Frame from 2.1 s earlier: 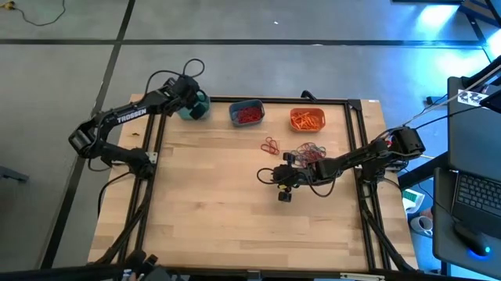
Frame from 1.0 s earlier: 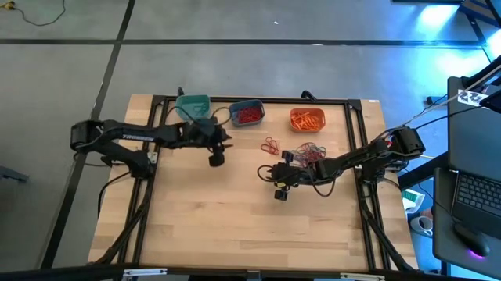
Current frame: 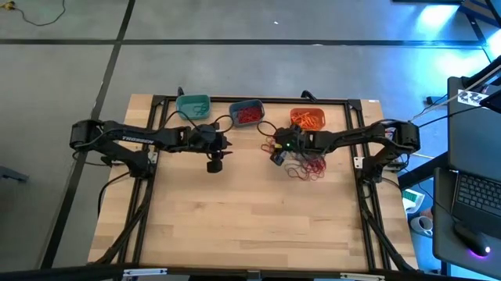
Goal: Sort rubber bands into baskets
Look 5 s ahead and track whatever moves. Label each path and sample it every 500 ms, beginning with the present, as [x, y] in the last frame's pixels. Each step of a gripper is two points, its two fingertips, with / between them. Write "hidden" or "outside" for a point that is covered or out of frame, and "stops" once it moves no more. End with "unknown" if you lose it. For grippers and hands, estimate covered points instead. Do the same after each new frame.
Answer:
red rubber band: [270, 146] [270, 146] [270, 146] [270, 145] [268, 141] [268, 137] [268, 133] [268, 131] [268, 133] hidden hidden
robot's right gripper: [271, 145]/[276, 138] [270, 137]/[274, 133] [269, 139]/[271, 137] [269, 135]/[269, 135] [260, 122]/[261, 121] [260, 102]/[260, 101] [254, 96]/[254, 96] [250, 105]/[251, 104] [264, 125]/[268, 117] [263, 133]/[268, 127] [263, 135]/[266, 131]

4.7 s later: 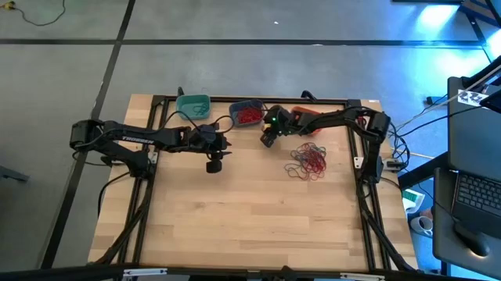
robot's right gripper: [263, 133]/[268, 128] [263, 134]/[265, 131] [264, 134]/[265, 133] [263, 132]/[263, 132] [260, 122]/[260, 122] [254, 103]/[254, 103] [253, 109]/[256, 105] [269, 130]/[273, 120] [271, 146]/[275, 136] [255, 133]/[261, 126] [258, 132]/[260, 128]

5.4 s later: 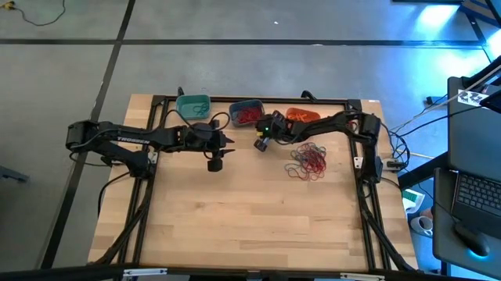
red rubber band: [312, 171] [312, 171] [312, 171] [312, 171] hidden hidden hidden hidden [286, 170] [268, 158] [255, 139]
robot's right gripper: [259, 130]/[259, 129] [253, 108]/[254, 107] [253, 107]/[255, 104] [271, 138]/[275, 128] [301, 165]/[305, 156] [313, 173]/[318, 165] [320, 175]/[325, 170] [317, 172]/[317, 172] [297, 165]/[297, 165] [272, 152]/[272, 152] [253, 125]/[254, 124]

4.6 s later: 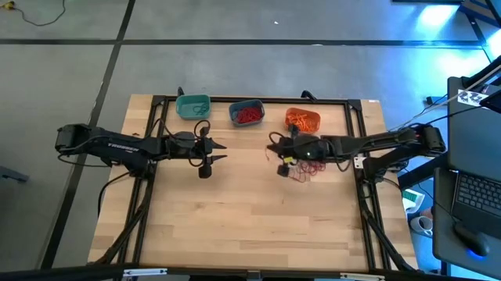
red rubber band: [268, 154] [251, 135] [251, 122] [249, 126] stops
green rubber band: [296, 169] [296, 169] [296, 169] [296, 169] hidden hidden [290, 169] [278, 167] [258, 163] [238, 159] [237, 166]
robot's left gripper: [226, 149]/[226, 156] [226, 149]/[226, 156] [226, 149]/[226, 156] [225, 150]/[226, 157] [225, 150]/[226, 157] [226, 149]/[226, 156] [226, 150]/[226, 156] [227, 150]/[227, 157] [235, 156]/[235, 163] [246, 153]/[246, 160] [251, 163]/[251, 164]
robot's right gripper: [268, 147]/[268, 147] [253, 118]/[253, 117] [251, 100]/[252, 99] [260, 119]/[264, 111] [285, 160]/[287, 151] [285, 169]/[287, 160] [285, 164]/[285, 164] [260, 156]/[260, 156] [242, 148]/[242, 147] [238, 152]/[238, 152] [239, 160]/[239, 160]

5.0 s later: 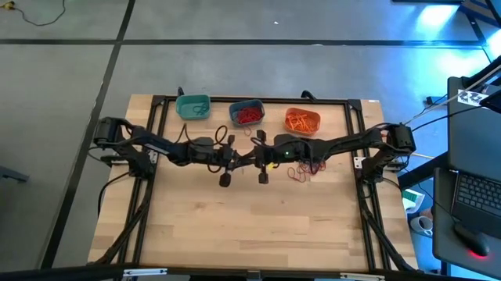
green rubber band: [237, 166] [232, 156] [219, 148] [211, 145] [211, 145] [211, 145] [209, 145] [197, 131] hidden hidden [190, 108]
robot's left gripper: [251, 163]/[251, 164] [244, 157]/[244, 157] [222, 127]/[222, 127] [209, 112]/[209, 112] [219, 142]/[220, 147] [217, 143]/[218, 147] [210, 133]/[210, 133] [203, 110]/[204, 110] [190, 93]/[190, 93] [202, 109]/[206, 114] [221, 134]/[223, 141]
robot's right gripper: [239, 160]/[239, 160] [247, 166]/[246, 155] [263, 183]/[263, 171] [261, 176]/[263, 164] [261, 176]/[263, 164] [261, 176]/[263, 164] [261, 176]/[263, 164] [261, 175]/[263, 164] [261, 175]/[263, 164] [261, 175]/[262, 164] [257, 158]/[261, 147]

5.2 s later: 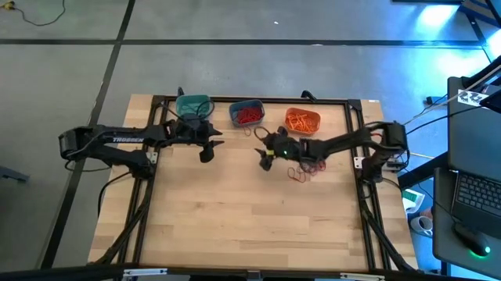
red rubber band: [248, 128] [248, 128] [248, 127] [248, 126] [248, 123] [246, 115] stops
robot's right gripper: [255, 149]/[261, 140] [249, 143]/[254, 135] [244, 139]/[250, 131] [250, 134]/[251, 132] [253, 118]/[253, 118] [253, 106]/[254, 105] [255, 119]/[261, 110] [285, 153]/[287, 142] [305, 159]/[307, 148] [313, 164]/[318, 155] [318, 161]/[321, 156]

